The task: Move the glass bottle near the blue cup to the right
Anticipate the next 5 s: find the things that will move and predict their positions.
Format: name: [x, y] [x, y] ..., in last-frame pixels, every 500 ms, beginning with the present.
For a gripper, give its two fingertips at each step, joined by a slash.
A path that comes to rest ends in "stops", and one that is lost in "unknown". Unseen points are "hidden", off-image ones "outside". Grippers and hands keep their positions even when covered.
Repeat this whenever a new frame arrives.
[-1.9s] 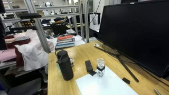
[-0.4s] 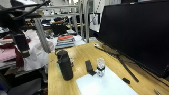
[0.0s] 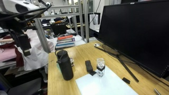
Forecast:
gripper: [28, 55]/[21, 47] [39, 57]/[30, 52] [39, 56]/[30, 51] [46, 51]/[37, 48] [57, 49]/[48, 47] [60, 50]/[51, 48] [62, 50]/[54, 48] [71, 52]/[63, 50] [78, 56]/[71, 54] [79, 58]/[71, 56] [76, 60]/[69, 57]

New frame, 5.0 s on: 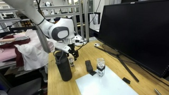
small clear glass bottle: [72, 62] [72, 62] [72, 62] [72, 60] [69, 51] [67, 40] [66, 33] [66, 31] [68, 30] [69, 31] [70, 36]
gripper: [76, 60]/[69, 57] [76, 65]/[69, 61] [76, 65]/[71, 62] [75, 63]/[72, 62] [71, 54]/[68, 52] [70, 42]/[66, 41] [69, 34]/[66, 32] [68, 32]/[66, 31] [67, 30]/[66, 28] [67, 31]/[66, 29] [71, 39]/[71, 35]

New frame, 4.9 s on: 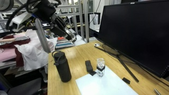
small clear glass bottle: [70, 36] [72, 37] [72, 50] [70, 62] [65, 72] [62, 81] [67, 81] [70, 82] [66, 91] [65, 92] [65, 92]
gripper: [70, 38]/[70, 34] [72, 41]/[73, 36] [72, 49]/[74, 44] [68, 72]/[71, 66] [62, 83]/[65, 77] [60, 84]/[63, 78] [66, 86]/[69, 80] [71, 86]/[73, 80] [66, 93]/[68, 87] outside/[66, 90] outside/[68, 84]

